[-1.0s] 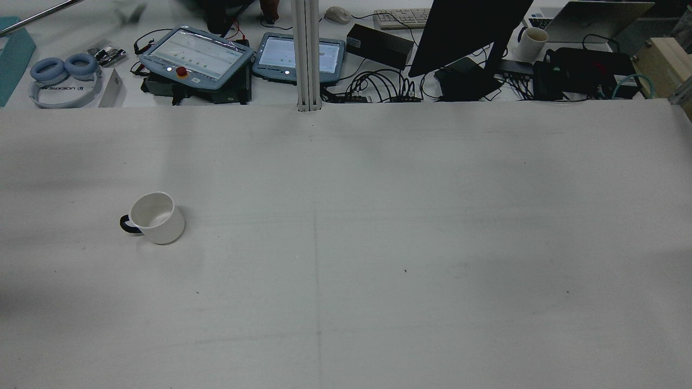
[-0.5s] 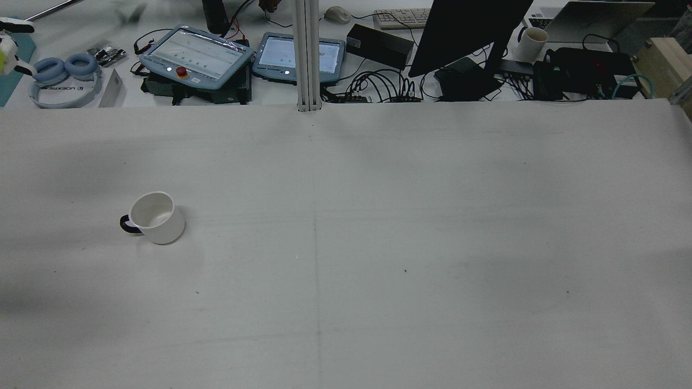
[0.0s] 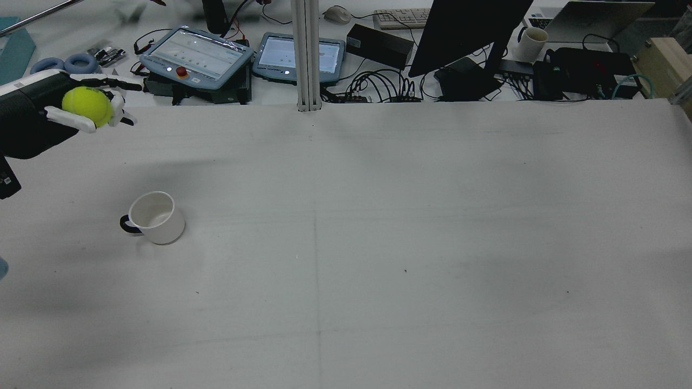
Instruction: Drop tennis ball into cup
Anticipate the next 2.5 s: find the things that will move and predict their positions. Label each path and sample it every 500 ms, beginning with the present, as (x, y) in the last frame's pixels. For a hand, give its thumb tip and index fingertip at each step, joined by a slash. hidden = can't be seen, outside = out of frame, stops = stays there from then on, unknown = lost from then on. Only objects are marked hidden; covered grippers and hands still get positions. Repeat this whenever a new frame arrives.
yellow-green tennis ball: (88, 107) (123, 141) (127, 159) (127, 175) (147, 205) (156, 216)
black and white robot hand: (93, 129)/(141, 88) (129, 163)/(174, 117) (140, 176)/(173, 129) (145, 183)/(165, 134) (147, 177)/(160, 121) (104, 89)/(98, 34)

